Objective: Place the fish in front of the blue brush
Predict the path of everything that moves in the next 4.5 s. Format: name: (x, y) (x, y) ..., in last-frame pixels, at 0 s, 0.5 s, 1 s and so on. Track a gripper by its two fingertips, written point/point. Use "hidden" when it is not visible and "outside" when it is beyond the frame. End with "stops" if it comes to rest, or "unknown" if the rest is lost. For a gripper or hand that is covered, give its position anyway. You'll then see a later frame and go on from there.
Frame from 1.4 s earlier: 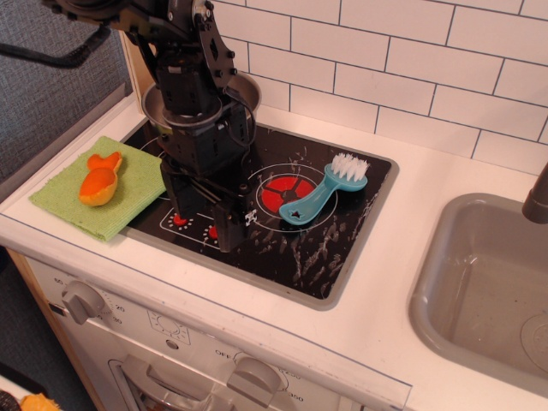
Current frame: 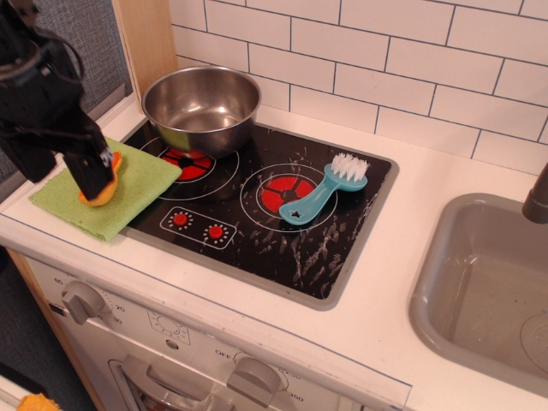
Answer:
orange toy fish: (100, 180) (100, 180) (100, 180) (100, 180) (105, 180) (139, 149) (252, 167) (297, 225) (310, 248) (313, 254)
black robot gripper: (36, 179)/(93, 197) (44, 193)/(96, 204) (47, 192)/(98, 203) (64, 204)/(106, 214) (78, 208)/(106, 215) (116, 183)/(139, 192) (218, 200)/(238, 215) (260, 257)/(280, 272) (267, 272)/(294, 293) (256, 251)/(303, 293)

